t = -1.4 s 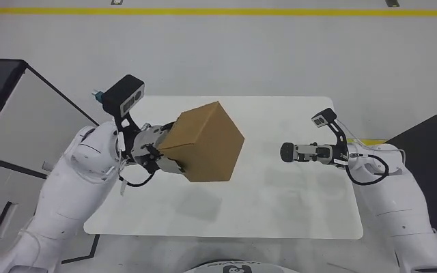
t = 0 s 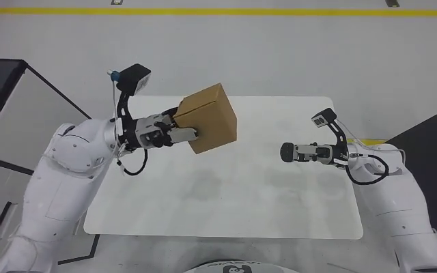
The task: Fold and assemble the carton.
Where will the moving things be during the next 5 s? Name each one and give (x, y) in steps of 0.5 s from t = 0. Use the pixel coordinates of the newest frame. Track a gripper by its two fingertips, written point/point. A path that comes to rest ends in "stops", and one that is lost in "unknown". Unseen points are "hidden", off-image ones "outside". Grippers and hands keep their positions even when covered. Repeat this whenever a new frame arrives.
brown cardboard carton: (207, 119) (202, 120) (197, 121) (193, 122) (184, 115) (178, 108) (181, 103) (174, 96) (171, 91) (186, 97) (202, 115)
robot's left gripper: (205, 111)/(198, 133) (201, 107)/(191, 114) (195, 117)/(175, 100) (198, 143)/(175, 105) (194, 136)/(168, 93) (188, 135)/(166, 88) (187, 133)/(169, 86) (179, 131)/(165, 85) (169, 123)/(160, 80) (192, 129)/(172, 83) (205, 142)/(190, 102)

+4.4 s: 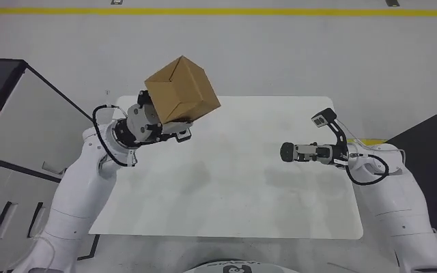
brown cardboard carton: (182, 91) (202, 121) (201, 98) (199, 94) (199, 101) (198, 108) (197, 113) (198, 123) (203, 130) (207, 136) (213, 144)
robot's left gripper: (188, 122)/(170, 77) (205, 143)/(191, 103) (200, 110)/(184, 81) (204, 107)/(194, 86) (193, 97)/(202, 101) (191, 101)/(201, 123) (190, 100)/(200, 132) (190, 103)/(201, 148) (195, 104)/(206, 152) (192, 109)/(203, 154) (205, 124)/(211, 158)

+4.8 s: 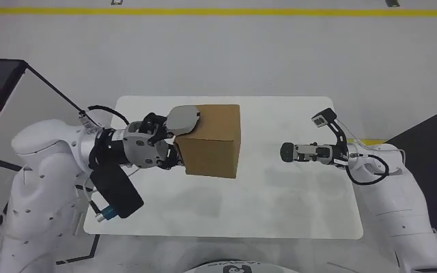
brown cardboard carton: (209, 140) (216, 151) (208, 147) (185, 157) (173, 141) (162, 128) (165, 126) (179, 115) (192, 109) (206, 115) (215, 130)
robot's left gripper: (199, 115)/(209, 158) (209, 139)/(211, 161) (198, 132)/(207, 159) (167, 132)/(191, 171) (154, 119)/(183, 170) (143, 99)/(173, 156) (147, 100)/(175, 156) (166, 95)/(187, 141) (183, 91)/(197, 127) (190, 94)/(203, 125) (207, 119)/(217, 145)

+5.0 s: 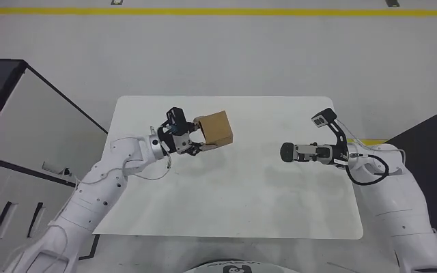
brown cardboard carton: (215, 130) (215, 143) (216, 154) (222, 164) (225, 166) (225, 163) (226, 160) stops
robot's left gripper: (207, 119)/(217, 145) (208, 129)/(218, 153) (209, 149)/(216, 170) (215, 157)/(220, 179) (217, 156)/(221, 178) (219, 152)/(223, 173) (220, 150)/(224, 171) (219, 151)/(224, 171) (213, 145)/(220, 176) (203, 141)/(210, 173) (185, 134)/(194, 172)

